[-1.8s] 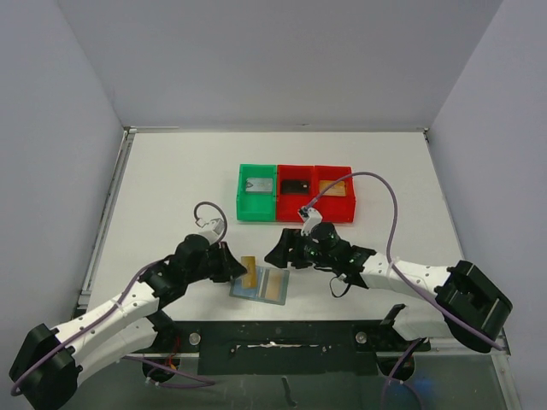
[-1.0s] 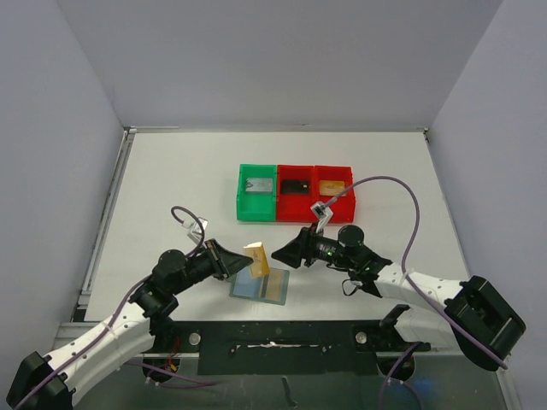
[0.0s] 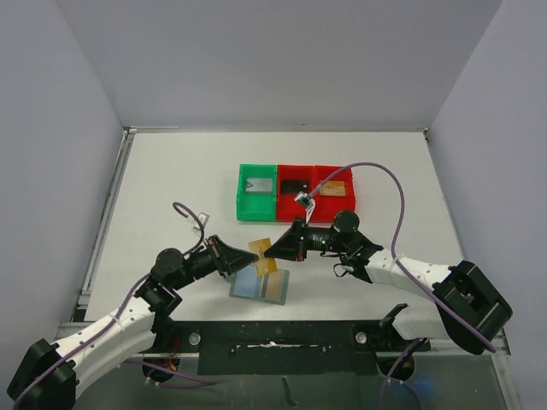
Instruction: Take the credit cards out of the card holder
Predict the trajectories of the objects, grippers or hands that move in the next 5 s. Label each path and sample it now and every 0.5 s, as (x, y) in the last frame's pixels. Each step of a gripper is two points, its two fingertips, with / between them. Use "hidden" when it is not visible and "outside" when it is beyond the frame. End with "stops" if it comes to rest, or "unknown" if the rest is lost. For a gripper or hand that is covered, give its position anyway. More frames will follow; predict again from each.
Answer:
robot's left gripper: (258, 256)/(258, 256) (239, 245)/(250, 245) (215, 240)/(234, 239) (191, 227)/(210, 224) stops
robot's right gripper: (264, 253)/(264, 253) (291, 220)/(291, 220) (328, 193)/(328, 193) (339, 187)/(339, 187) (334, 178)/(334, 178) (331, 179)/(331, 179) (330, 180)/(330, 178) (331, 182)/(332, 178) (332, 186)/(333, 178) (331, 189)/(334, 178) (328, 187)/(333, 171)

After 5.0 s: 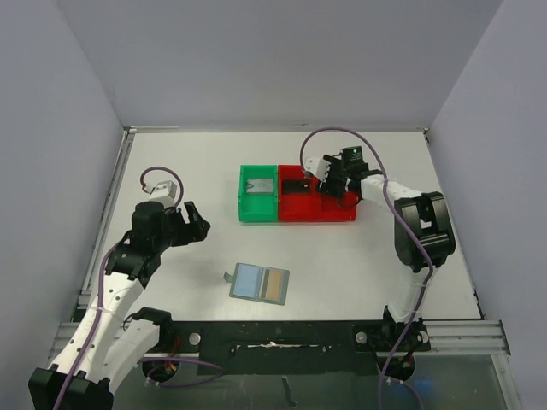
robot's left gripper: (188, 228)/(208, 224) (190, 228)/(210, 225) (219, 239)/(233, 237) (232, 259)/(249, 257) (223, 271)/(241, 267) (223, 268)/(240, 265) (239, 260)/(252, 258) (233, 272)/(240, 271) (233, 277)/(239, 275) (239, 283)/(243, 282) (242, 287)/(246, 287)
robot's right gripper: (328, 187)/(333, 171) (327, 179)/(337, 165) (352, 180)/(370, 185) (340, 202)/(364, 210) (326, 229)/(346, 236) (292, 264)/(314, 266) (283, 255)/(307, 259) (272, 272)/(293, 276) (260, 273)/(276, 275) (270, 279)/(287, 280) (272, 277)/(291, 278)

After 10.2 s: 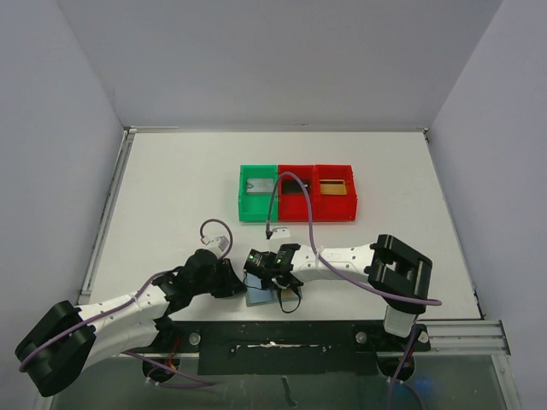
robot's left gripper: (246, 289)/(246, 289) (247, 289)/(248, 289) (248, 289)/(248, 288) (248, 288)/(248, 288) (241, 287)/(245, 287) (247, 282)/(251, 281) (251, 282)/(255, 281) (250, 289)/(252, 289) (248, 291)/(250, 290) (245, 291)/(247, 291) (247, 283)/(252, 282)
robot's right gripper: (273, 281)/(290, 279) (272, 281)/(290, 279) (271, 279)/(287, 277) (260, 279)/(272, 278) (258, 274)/(273, 273) (262, 275)/(276, 277) (264, 279)/(273, 281) (264, 285)/(271, 286) (269, 288)/(269, 288) (273, 283)/(273, 283) (278, 284)/(278, 284)

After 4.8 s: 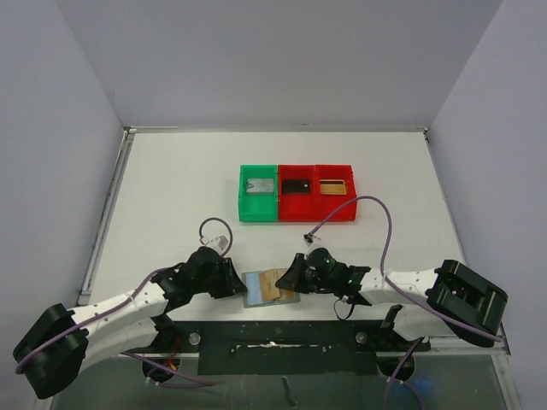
gold credit card: (269, 285) (268, 286) (268, 285) (269, 285) (272, 284) (272, 286) (270, 285) (270, 285) (272, 285) (275, 282) (280, 276)
robot's left gripper: (244, 290)/(247, 290) (258, 277)/(261, 276) (253, 289)/(255, 289) (253, 289)/(254, 289) (250, 288)/(254, 287) (262, 280)/(264, 280) (262, 288)/(263, 288) (259, 289)/(260, 289) stops

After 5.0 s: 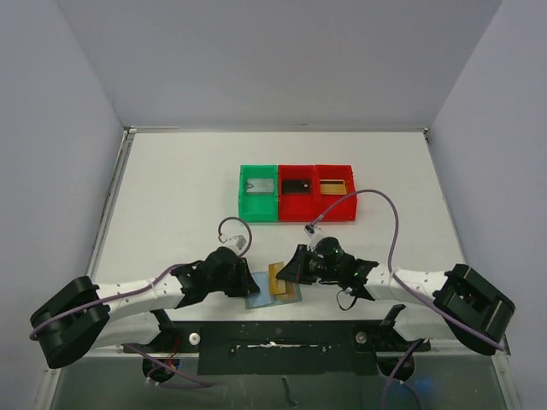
gold credit card: (277, 278) (309, 249) hidden hidden hidden hidden hidden hidden hidden hidden hidden
robot's left gripper: (258, 290)/(259, 290) (277, 273)/(279, 273) (268, 286)/(270, 286) (242, 236)/(250, 237) (199, 229)/(215, 227) (192, 224)/(211, 223) stops
robot's right gripper: (278, 275)/(278, 275) (308, 246)/(308, 246) (344, 224)/(344, 224) (362, 182)/(362, 182) (341, 182)/(341, 182) (338, 174)/(338, 174) (335, 177)/(335, 177) (334, 180)/(334, 179) (333, 181)/(334, 178) (336, 185)/(338, 179) (336, 189)/(339, 180)

